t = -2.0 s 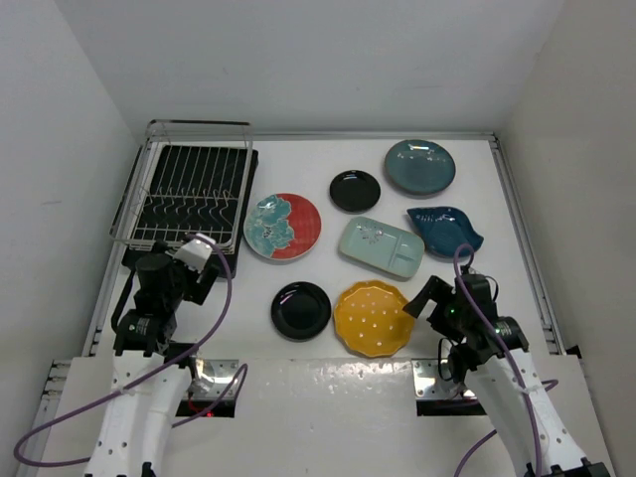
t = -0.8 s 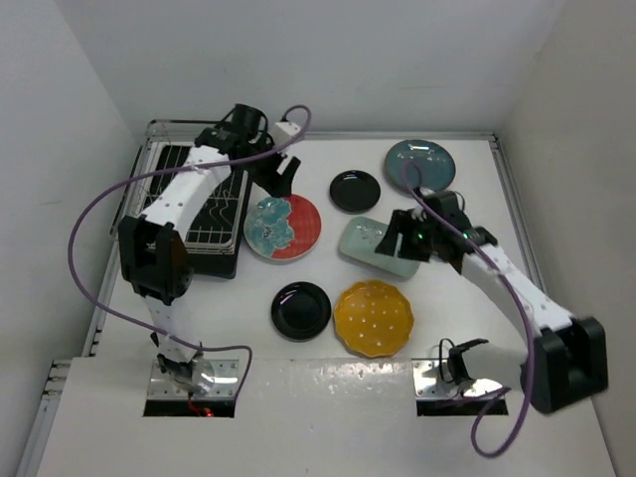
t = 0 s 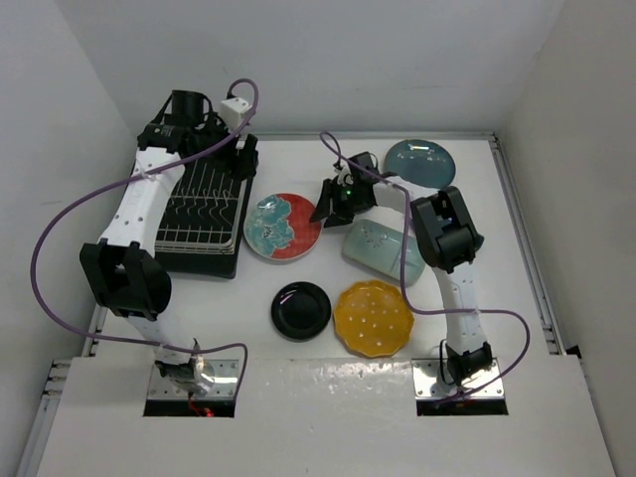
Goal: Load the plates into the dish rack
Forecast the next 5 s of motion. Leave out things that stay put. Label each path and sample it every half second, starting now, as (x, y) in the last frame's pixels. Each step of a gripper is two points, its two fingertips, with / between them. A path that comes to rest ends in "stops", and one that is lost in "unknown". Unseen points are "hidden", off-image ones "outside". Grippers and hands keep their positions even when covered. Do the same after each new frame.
red and teal floral plate: (282, 227) (295, 230) (305, 202) (306, 201) (266, 164) (165, 139) (138, 158) (128, 155) (124, 178) (129, 188) (130, 191)
left gripper: (245, 180)/(223, 172) (249, 189)/(227, 180) (280, 201)/(261, 195) (279, 191)/(275, 191) (241, 156)/(237, 156) (149, 140)/(145, 140) (128, 154)/(124, 154) (115, 154)/(111, 154) (112, 173)/(107, 173) (118, 183)/(107, 182) (123, 173)/(102, 171)
right gripper: (310, 221)/(325, 227) (324, 226)/(327, 229) (336, 196)/(338, 199) (336, 188)/(338, 192) (333, 177)/(356, 186) (340, 174)/(363, 187) (344, 175)/(364, 189) (346, 175)/(365, 189) (347, 175)/(365, 189) (348, 176)/(366, 190) (401, 165)/(421, 181)

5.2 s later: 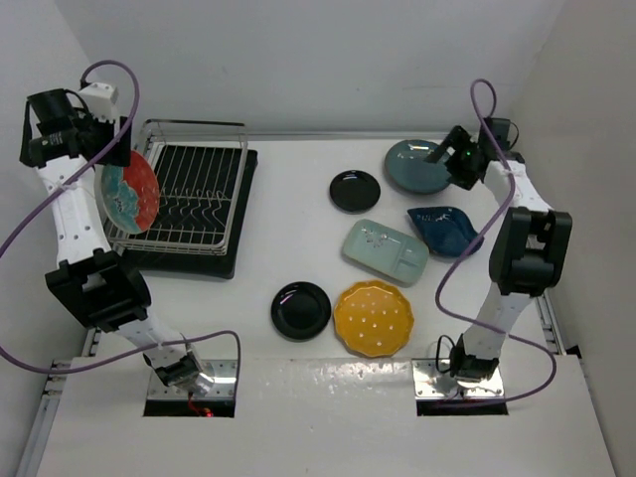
round dark teal plate: (420, 166) (417, 161) (412, 156) (405, 146) (331, 172) (292, 181) (274, 180) (183, 145) (143, 165) (138, 175) (137, 175)
left gripper: (125, 167)/(99, 164) (156, 170)/(131, 164) (187, 172)/(163, 164) (221, 173)/(198, 164) (257, 176)/(235, 169) (259, 175)/(245, 172) (250, 172)/(245, 173) (170, 146)/(166, 146) (136, 160)/(132, 160) (131, 170)/(127, 170) (130, 171)/(126, 171)
right gripper: (425, 160)/(446, 177) (431, 165)/(442, 175) (434, 168)/(437, 172) (427, 162)/(430, 166) (360, 177)/(363, 181) (327, 177)/(334, 184) (316, 168)/(328, 179) (319, 167)/(344, 180) stops

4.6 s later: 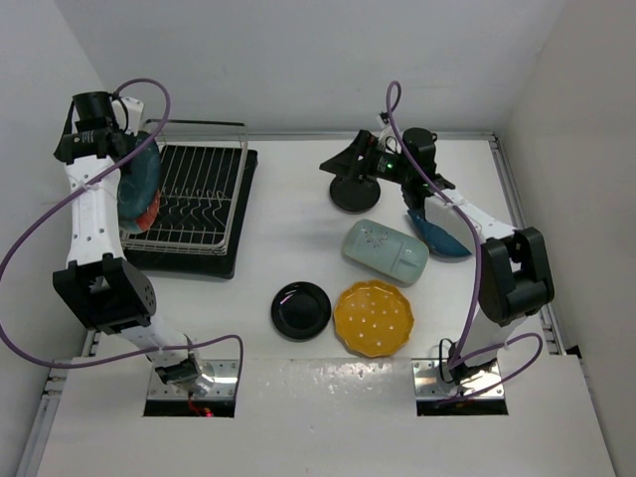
round dark teal plate: (138, 176) (136, 174) (135, 173) (140, 187) (142, 193) stops
yellow polka-dot plate: (374, 318) (374, 318) (374, 318) (374, 318) (374, 318) (374, 318) (374, 318) (374, 318) (374, 318) (374, 318) (367, 307)
small black plate: (301, 310) (301, 310) (301, 310) (301, 310) (301, 310) (301, 310) (300, 313) (303, 307) (307, 296) (307, 296) (297, 292)
left gripper: (130, 172)/(126, 172) (129, 171)/(125, 171) (129, 170)/(125, 170) (135, 183)/(131, 183) (137, 192)/(125, 190) (150, 179)/(129, 174) (177, 177)/(152, 170) (196, 186)/(172, 178) (197, 186)/(174, 178) (207, 185)/(183, 177) (219, 188)/(196, 179)
right gripper: (320, 166)/(348, 179) (320, 166)/(348, 178) (321, 165)/(349, 178) (324, 166)/(350, 179) (321, 185)/(345, 192) (315, 256)/(332, 258) (317, 298)/(325, 298) (322, 285)/(333, 282) (352, 248)/(377, 248) (391, 297)/(416, 303) (398, 308)/(406, 312)

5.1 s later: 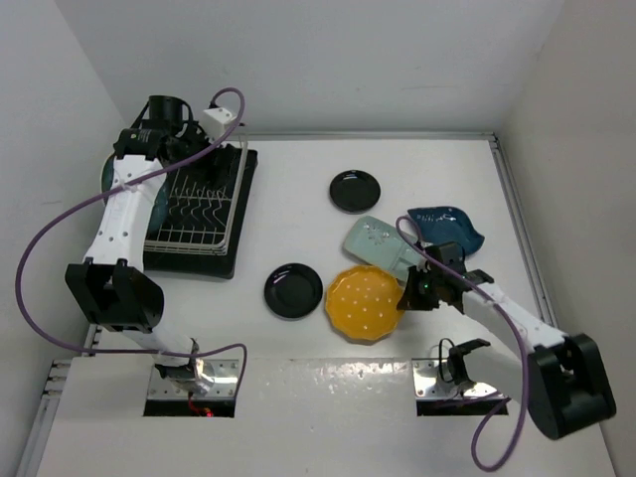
yellow polka-dot plate: (365, 303) (344, 247) (332, 243) (310, 227) (236, 156) (153, 157) (152, 177) (153, 192) stops
small black plate: (293, 290) (293, 290) (293, 290) (293, 290) (293, 290) (293, 290) (293, 290) (293, 290) (293, 290) (292, 294) (284, 264)
left gripper: (222, 189)/(199, 180) (292, 216)/(268, 213) (298, 223)/(285, 222) (292, 217)/(288, 218) (221, 153)/(217, 154) (153, 158)/(149, 158) (154, 177)/(150, 177) (153, 191)/(141, 188) (157, 180)/(135, 177) (182, 185)/(158, 178) (237, 215)/(214, 213)
right gripper: (397, 306)/(400, 309) (378, 239)/(381, 242) (363, 227)/(366, 230) (348, 216)/(354, 221) (331, 207)/(354, 221) (324, 199)/(348, 211) (322, 203)/(345, 214) (320, 212)/(342, 222) (316, 260)/(333, 259) (315, 281)/(320, 280) (310, 247)/(313, 250)

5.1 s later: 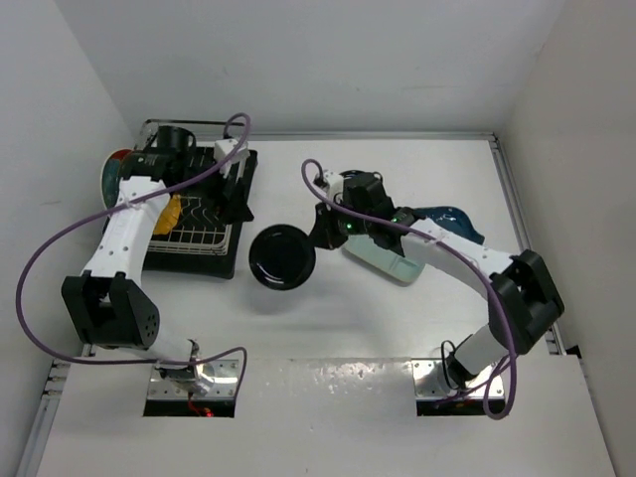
small black plate: (282, 257) (275, 237) (212, 174) (166, 165) (159, 190) (164, 201) (169, 203) stops
small black plate: (355, 191) (355, 191) (355, 191) (355, 191) (355, 191) (355, 191) (355, 191) (335, 196) (305, 202) (274, 215) (253, 202)
left gripper: (248, 221)/(225, 221) (266, 222)/(251, 224) (194, 171)/(188, 172) (159, 166)/(155, 166) (157, 190)/(153, 190) (158, 192)/(147, 191) (158, 185)/(138, 182) (183, 190)/(161, 185) (220, 200)/(200, 195) (257, 210)/(241, 209) (237, 194)/(233, 195)
right gripper: (309, 240)/(312, 243) (303, 220)/(306, 224) (301, 220)/(319, 234) (311, 230)/(330, 247) (317, 236)/(334, 253) (336, 218)/(353, 234) (361, 193)/(379, 206) (353, 189)/(367, 199) (330, 195)/(337, 201) (303, 204)/(306, 207) (299, 203)/(310, 209)

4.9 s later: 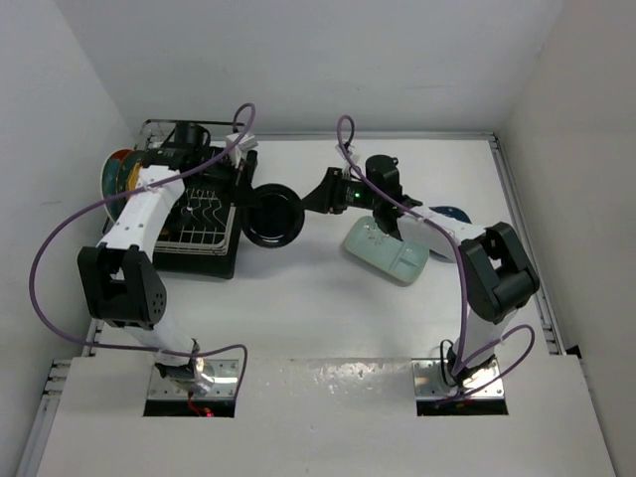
small black plate: (272, 216) (184, 156) (168, 183) (173, 198) (179, 205) stops
pale green rectangular plate: (386, 249) (386, 249) (386, 249) (386, 249) (385, 249) (381, 247) (371, 248) (353, 252) (336, 255) (324, 251) (321, 237)
left gripper: (257, 204)/(253, 205) (168, 160)/(164, 160) (166, 183)/(162, 183) (171, 198)/(165, 197) (180, 202)/(165, 197) (204, 194)/(183, 188) (229, 200)/(208, 194) (254, 221)/(241, 217) (280, 241)/(273, 241) (292, 246)/(289, 247) (289, 230)/(285, 232)
right gripper: (299, 203)/(306, 208) (299, 205)/(326, 216) (307, 213)/(333, 224) (328, 217)/(351, 227) (386, 225)/(405, 235) (402, 245)/(411, 251) (401, 256)/(405, 260) (384, 258)/(387, 262) (366, 260)/(369, 263) (353, 255)/(356, 258) (345, 242)/(348, 245)

